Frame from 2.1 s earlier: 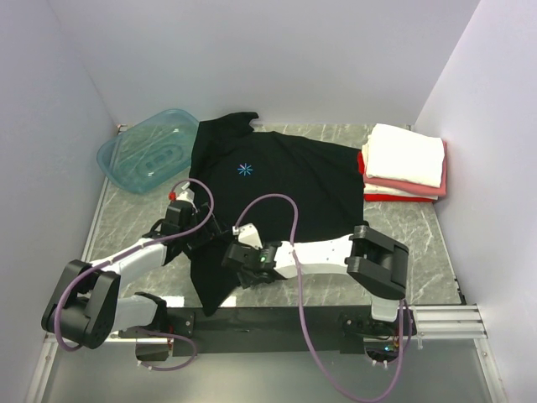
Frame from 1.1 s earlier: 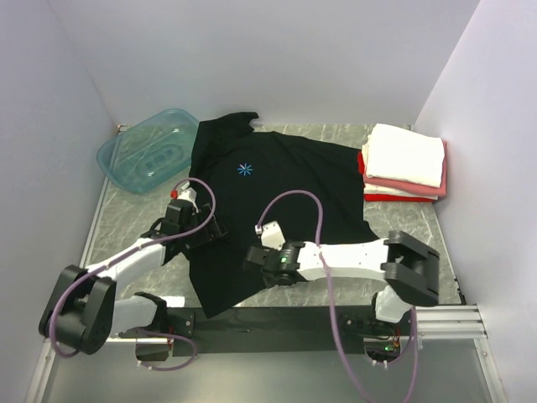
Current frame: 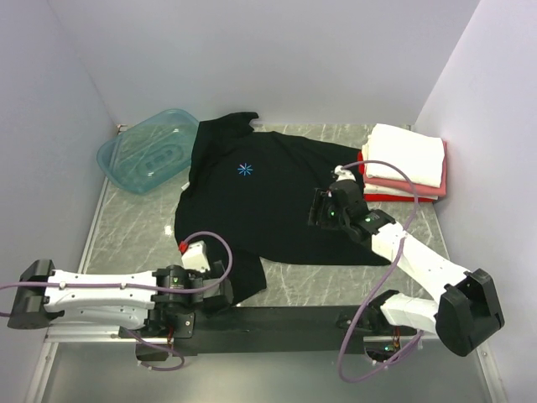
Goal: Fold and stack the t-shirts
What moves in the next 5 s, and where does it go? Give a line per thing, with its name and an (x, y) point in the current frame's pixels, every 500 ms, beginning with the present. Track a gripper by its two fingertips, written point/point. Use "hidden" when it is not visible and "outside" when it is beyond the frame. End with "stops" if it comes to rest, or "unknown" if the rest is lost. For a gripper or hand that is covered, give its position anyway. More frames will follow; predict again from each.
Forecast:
robot's left gripper: (204, 297)/(229, 290) (202, 312)/(223, 304) (202, 313)/(217, 308) (206, 312)/(206, 312) (216, 299)/(216, 299) (235, 238)/(235, 238) (229, 238)/(229, 238) (237, 241)/(237, 241) stops
robot's right gripper: (306, 215)/(323, 218) (310, 217)/(327, 220) (310, 218)/(327, 221) (311, 218)/(328, 221) (312, 220)/(328, 223) (328, 226)/(345, 232) (349, 242)/(365, 253) (359, 254)/(375, 267) (367, 261)/(367, 261) (368, 261)/(368, 261) (360, 259)/(369, 267)

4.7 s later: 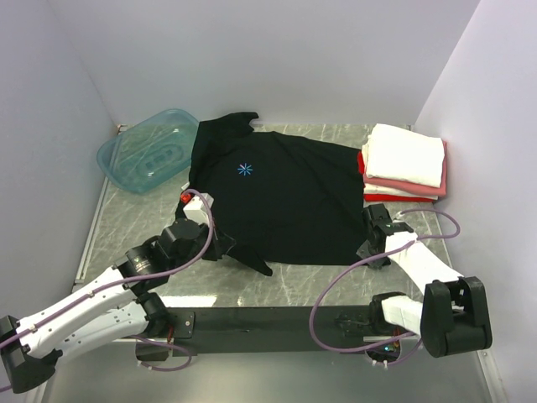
black t-shirt with blue star logo: (269, 198) (269, 198) (269, 198) (269, 198) (270, 200) (270, 203) (271, 203) (272, 197) (271, 191) (270, 186) (270, 183)
robot's left gripper: (234, 241)/(234, 241) (235, 242)/(235, 242) (236, 243)/(236, 243) (234, 243)/(234, 243) (222, 247)/(222, 247) (212, 252)/(212, 252) (225, 239)/(225, 239) (219, 203)/(219, 203) (222, 184)/(222, 184) (210, 167)/(210, 167) (209, 149)/(209, 149)
robot's right gripper: (365, 261)/(369, 265) (358, 258)/(367, 266) (360, 259)/(360, 259) (364, 258)/(364, 258) (362, 267)/(362, 267) (358, 273)/(358, 273) (354, 260)/(354, 260) (349, 238)/(349, 238) (351, 226)/(351, 226) (350, 211)/(350, 211) (350, 198)/(350, 198)

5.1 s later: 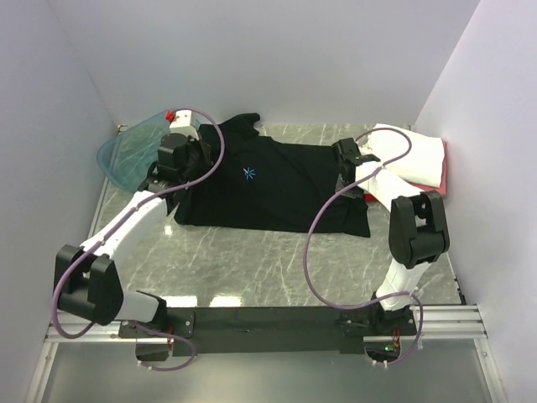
black t-shirt with blue star logo: (269, 182) (269, 181) (269, 181) (269, 181) (269, 181) (269, 181) (269, 182) (269, 184) (266, 191) (265, 201) (267, 207)
robot's left gripper: (209, 147)/(209, 147) (207, 137)/(210, 137) (186, 143)/(213, 138) (174, 212)/(196, 203) (172, 221)/(189, 213) (172, 223)/(189, 215) (184, 218)/(185, 217) (179, 212)/(179, 212) (163, 221)/(163, 221) (168, 231)/(168, 231) (167, 244)/(174, 235)
robot's right gripper: (349, 197)/(349, 197) (347, 192)/(347, 192) (343, 188)/(351, 190) (346, 217)/(354, 219) (358, 226)/(366, 230) (365, 225)/(372, 230) (367, 231)/(367, 231) (377, 228)/(377, 228) (382, 225)/(382, 225) (386, 226)/(386, 226) (390, 227)/(391, 228)

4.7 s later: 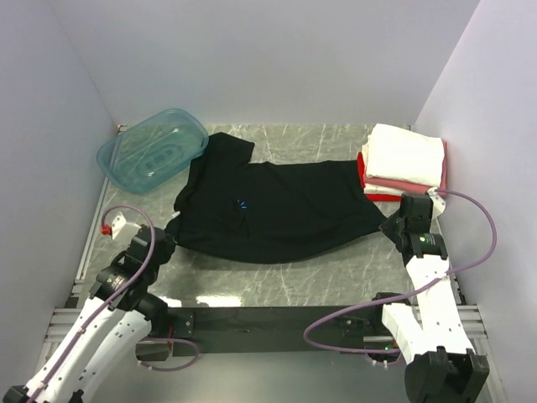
robot's left gripper: (170, 237)/(170, 237) (158, 244)/(173, 225) (189, 240)/(209, 226) (215, 239)/(237, 229) (212, 247)/(234, 237) (208, 250)/(231, 239) (204, 254)/(226, 241) (204, 255)/(226, 241) (186, 255)/(208, 238) (172, 262)/(193, 241) (171, 269)/(192, 247)
robot's right gripper: (388, 226)/(388, 226) (390, 225)/(399, 234) (366, 221)/(377, 228) (356, 213)/(367, 219) (356, 211)/(367, 216) (363, 215)/(363, 215) (371, 216)/(371, 216) (367, 214)/(371, 216) (341, 205)/(348, 208) (321, 222)/(328, 225) (320, 218)/(327, 221)

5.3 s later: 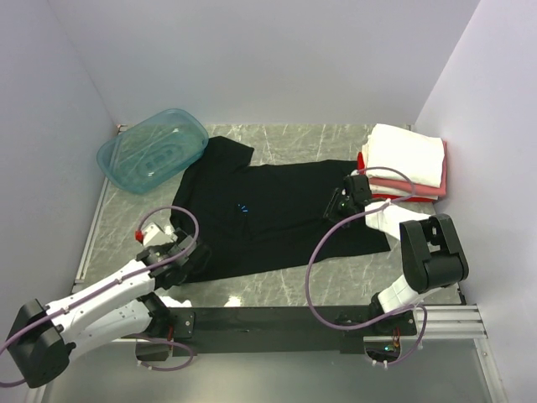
robot's left gripper: (172, 272)/(193, 251) (177, 275)/(199, 259) (177, 271)/(201, 254) (178, 268)/(202, 251) (179, 266)/(203, 249) (181, 266)/(204, 249) (188, 279)/(209, 270) (196, 276)/(198, 275) (199, 276)/(199, 276) (208, 286)/(209, 286) (196, 293)/(218, 291)
robot's right gripper: (321, 217)/(328, 221) (330, 217)/(337, 221) (330, 225)/(339, 227) (328, 236)/(337, 237) (328, 229)/(337, 230) (338, 224)/(348, 227) (338, 224)/(348, 226) (340, 224)/(350, 226) (346, 223)/(355, 226) stops

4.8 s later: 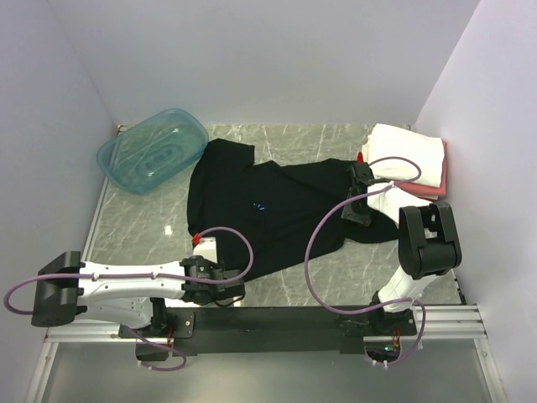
black t-shirt with blue star logo: (275, 211) (275, 211) (275, 211) (275, 211) (275, 212) (275, 215) (275, 216) (275, 217) (275, 217) (274, 217) (269, 222)
robot's left gripper: (195, 292)/(215, 290) (198, 295)/(218, 291) (203, 294)/(210, 293) (206, 292)/(206, 292) (203, 289)/(203, 289) (202, 295)/(203, 295) (201, 287)/(221, 294) (218, 288)/(241, 290) (206, 283)/(230, 278) (237, 265)/(261, 262) (222, 267)/(245, 261)
robot's right gripper: (349, 223)/(358, 226) (349, 223)/(358, 226) (349, 223)/(359, 226) (349, 223)/(359, 226) (350, 223)/(360, 226) (351, 223)/(360, 226) (352, 223)/(361, 225) (352, 222)/(362, 225) (352, 222)/(362, 225) (346, 226)/(356, 228) (329, 239)/(339, 240)

